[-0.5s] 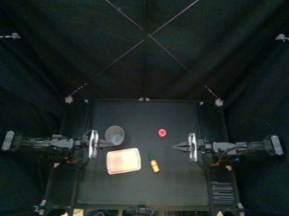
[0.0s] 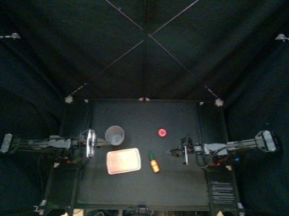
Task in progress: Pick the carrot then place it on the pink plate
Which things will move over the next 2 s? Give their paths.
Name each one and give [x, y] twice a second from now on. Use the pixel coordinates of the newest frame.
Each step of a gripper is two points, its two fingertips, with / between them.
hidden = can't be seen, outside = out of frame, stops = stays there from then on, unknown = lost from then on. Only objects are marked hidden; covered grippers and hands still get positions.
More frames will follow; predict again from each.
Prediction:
right gripper: [165, 152]/[165, 153] [155, 161]/[156, 165] [154, 160]/[154, 170] [153, 162]/[154, 169] [151, 162]/[152, 169]

